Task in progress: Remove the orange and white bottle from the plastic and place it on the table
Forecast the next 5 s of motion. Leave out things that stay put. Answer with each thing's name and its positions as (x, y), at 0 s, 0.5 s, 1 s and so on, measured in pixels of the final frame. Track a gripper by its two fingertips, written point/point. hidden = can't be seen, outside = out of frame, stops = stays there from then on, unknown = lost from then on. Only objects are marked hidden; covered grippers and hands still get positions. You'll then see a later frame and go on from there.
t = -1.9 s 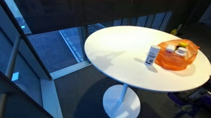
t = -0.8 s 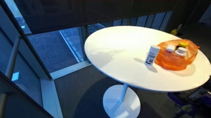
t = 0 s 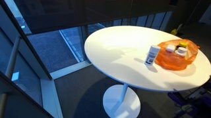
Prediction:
black robot gripper: outside (169, 8)/(186, 6) (170, 16)/(187, 14) (171, 25)/(189, 22) (174, 33)/(193, 30) (179, 40)/(198, 37) (181, 42)/(200, 39) (179, 44)/(198, 41) (179, 49)/(195, 46) (178, 51)/(191, 47) (177, 53)/(188, 48)

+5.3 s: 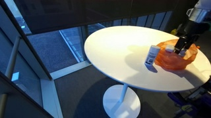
orange and white bottle: (178, 56) (178, 55) (180, 48) (179, 36) (171, 29) (160, 34) (155, 40) (151, 46) (147, 49) (144, 49) (144, 49)
black robot gripper: (177, 53)/(186, 49) (178, 52)/(185, 49) (180, 45)/(187, 41) (179, 32)/(186, 29) (170, 24)/(179, 22) (159, 29)/(168, 27) (154, 35)/(162, 33) (150, 40)/(158, 38) (149, 39)/(159, 38) (153, 30)/(169, 28) (170, 17)/(190, 15)

